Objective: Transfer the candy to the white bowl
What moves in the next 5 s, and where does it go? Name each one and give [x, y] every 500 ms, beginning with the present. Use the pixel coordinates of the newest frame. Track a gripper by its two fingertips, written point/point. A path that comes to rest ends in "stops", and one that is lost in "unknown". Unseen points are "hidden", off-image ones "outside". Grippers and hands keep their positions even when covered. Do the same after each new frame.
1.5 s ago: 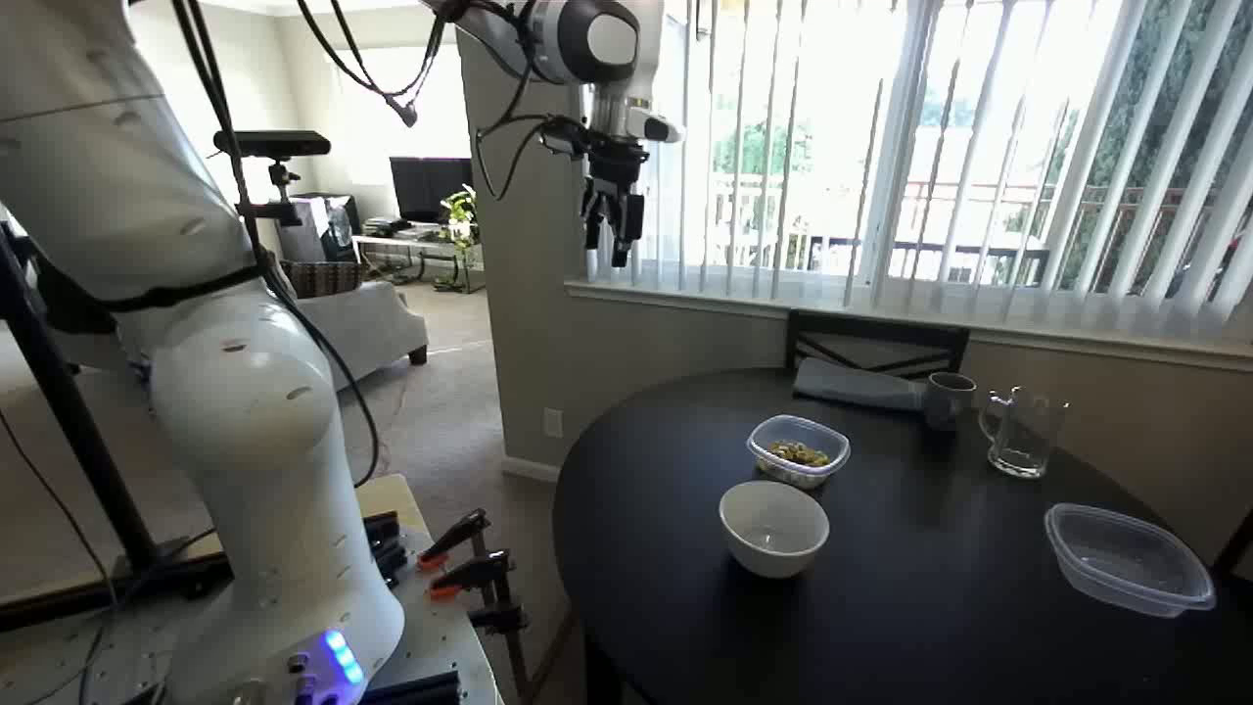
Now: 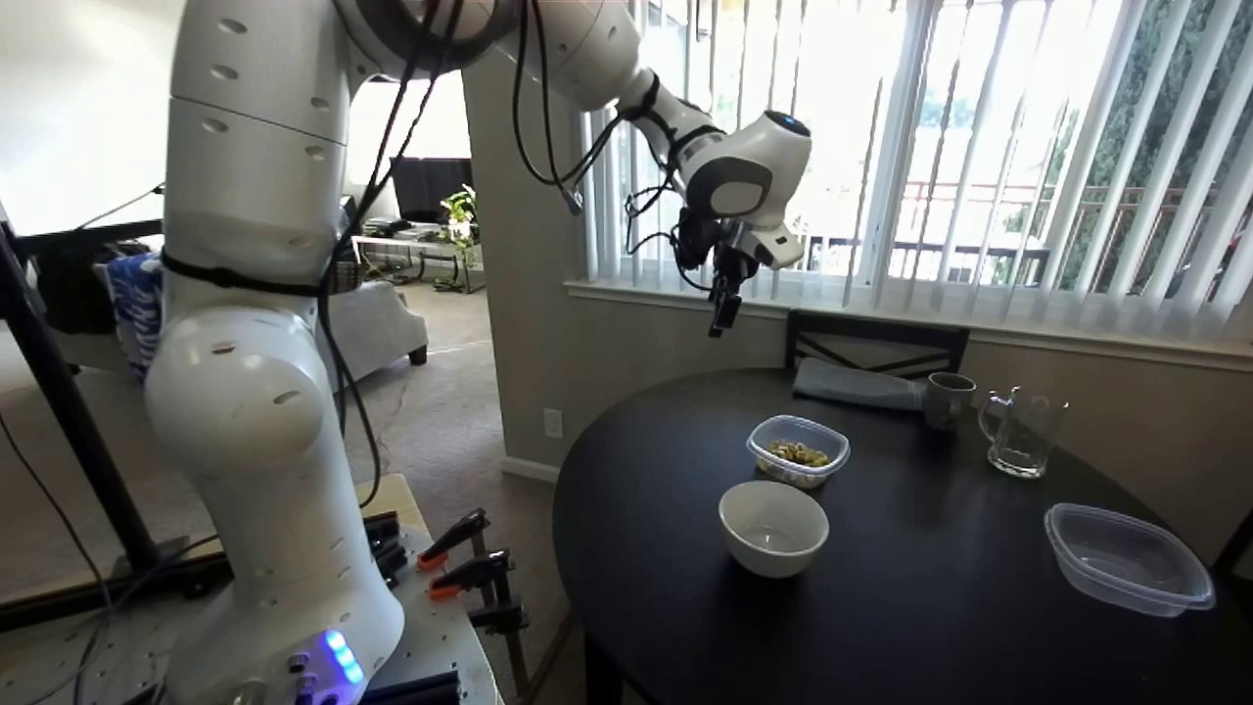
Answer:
gripper: [713, 335]/[713, 304] [729, 331]/[745, 303] [743, 365]/[765, 341] [742, 365]/[764, 340] [752, 392]/[783, 372] [759, 437]/[792, 423] [760, 452]/[795, 441] [767, 473]/[801, 464] [780, 476]/[799, 471] [786, 470]/[791, 469] [800, 437]/[804, 435]

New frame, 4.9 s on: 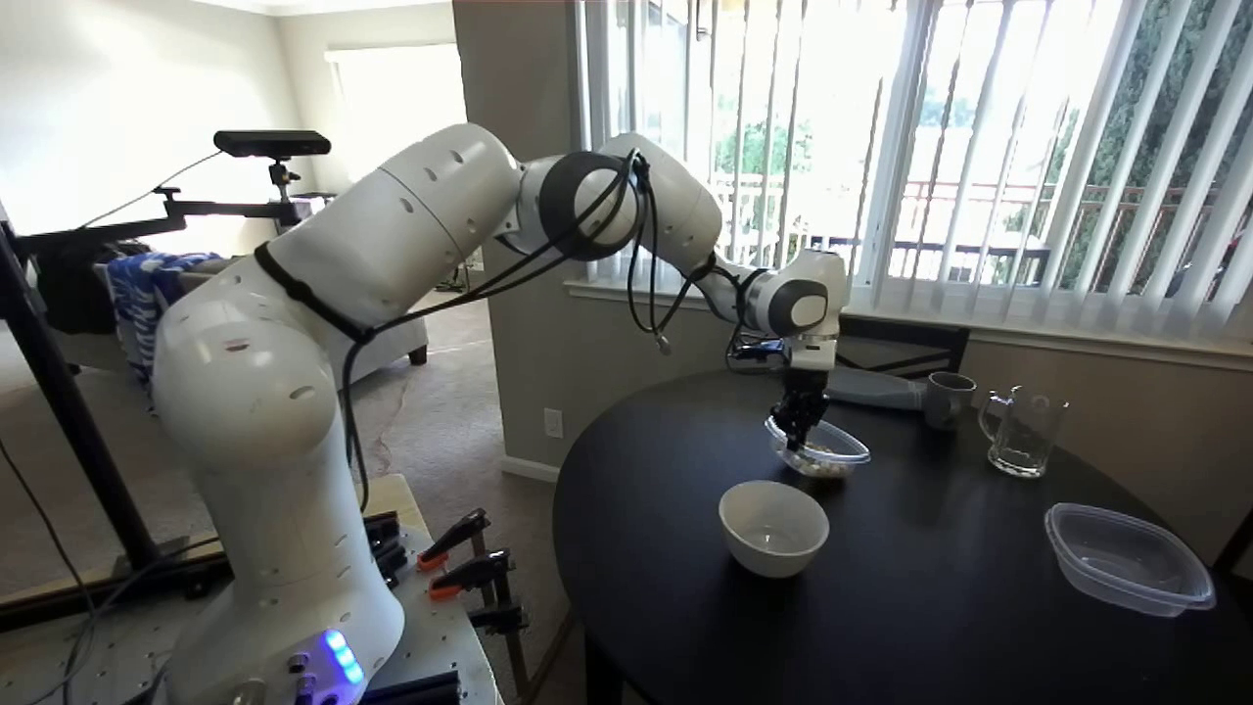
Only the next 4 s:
small clear plastic container: [816, 448] [812, 419] [803, 418] [804, 422] [818, 429] [845, 442] [849, 456] [853, 460] [842, 455]
pile of gold-wrapped candy: [816, 464] [812, 431] [803, 432] [806, 439] [820, 450] [849, 469] [856, 492] [861, 505] [796, 529]
gripper: [793, 451]/[798, 449] [806, 408]/[809, 406] [812, 405]/[812, 404] [825, 405]/[824, 404] [842, 409]/[840, 407] [875, 414]/[873, 414] [879, 416]/[876, 417] [875, 409]/[873, 411] [858, 397]/[856, 399]

